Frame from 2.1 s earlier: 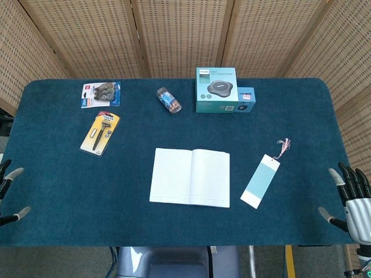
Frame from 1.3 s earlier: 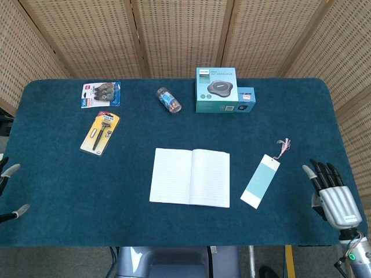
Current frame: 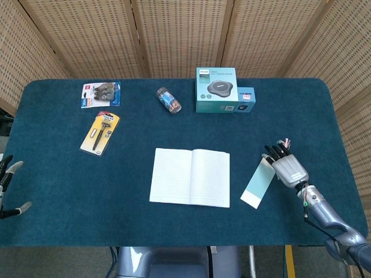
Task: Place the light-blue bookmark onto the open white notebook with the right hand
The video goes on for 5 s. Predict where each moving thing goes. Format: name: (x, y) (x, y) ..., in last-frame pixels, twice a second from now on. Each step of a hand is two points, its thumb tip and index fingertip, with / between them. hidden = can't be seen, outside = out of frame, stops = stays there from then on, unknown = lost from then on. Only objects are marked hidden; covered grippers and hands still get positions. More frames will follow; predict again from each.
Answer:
light-blue bookmark with pink tassel: (261, 181) (261, 181) (261, 181) (263, 181) (267, 183) (272, 185) stops
left robot hand: (31, 203)/(23, 162) (32, 203)/(24, 162) (32, 203)/(24, 162) (33, 203)/(25, 162) (34, 204)/(27, 163) (35, 204)/(28, 163) (36, 204)/(29, 163) (36, 205)/(30, 164) (37, 205)/(31, 164) stops
right robot hand: (277, 173)/(262, 155) (274, 172)/(260, 156) (274, 171)/(263, 157) (278, 172)/(268, 158) (287, 173)/(278, 161) (296, 179)/(288, 166) (302, 181)/(293, 166) (297, 192)/(277, 165) (287, 198)/(263, 172) (285, 197)/(259, 173) (281, 195)/(258, 175)

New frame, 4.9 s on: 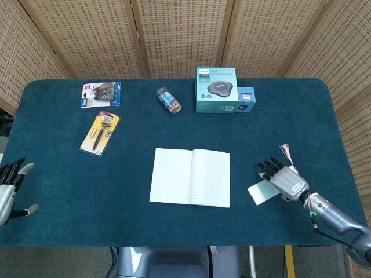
light-blue bookmark with pink tassel: (275, 185) (275, 185) (275, 185) (275, 185) (272, 186) (269, 178) (252, 163) (217, 153) (191, 155) (185, 163) (184, 169)
left robot hand: (39, 205)/(34, 164) (38, 204)/(33, 163) (39, 205)/(34, 164) (39, 205)/(34, 164) (39, 205)/(34, 164) (38, 206)/(32, 164) (34, 206)/(28, 164) (27, 202)/(17, 160) (29, 200)/(19, 158) (30, 199)/(21, 158) (31, 200)/(22, 158)
right robot hand: (282, 195)/(259, 174) (278, 196)/(257, 178) (277, 197)/(257, 178) (275, 197)/(256, 181) (271, 197)/(254, 182) (269, 190)/(253, 174) (252, 176)/(237, 158) (211, 168)/(198, 155) (186, 175)/(168, 171) (193, 174)/(158, 181) (193, 179)/(158, 188)

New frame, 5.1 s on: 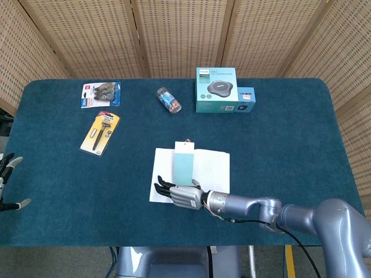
light-blue bookmark with pink tassel: (184, 170) (185, 173) (183, 175) (183, 176) (183, 176) (183, 176) (181, 177) (178, 177) (181, 177) stops
left robot hand: (31, 200)/(23, 158) (32, 200)/(24, 158) (34, 201)/(27, 159) (35, 201)/(30, 159) stops
right robot hand: (193, 180)/(158, 190) (194, 182)/(158, 193) (197, 181)/(160, 188) (194, 173)/(174, 159) (196, 177)/(180, 167) (198, 177)/(184, 168) (196, 178)/(183, 167) (193, 178)/(179, 166) (196, 178)/(182, 166) stops

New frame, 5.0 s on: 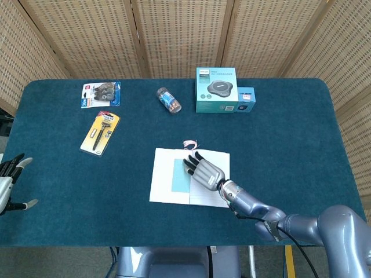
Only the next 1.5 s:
right robot hand: (197, 176)/(183, 164) (198, 177)/(184, 164) (197, 176)/(183, 165) (214, 164)/(196, 147)

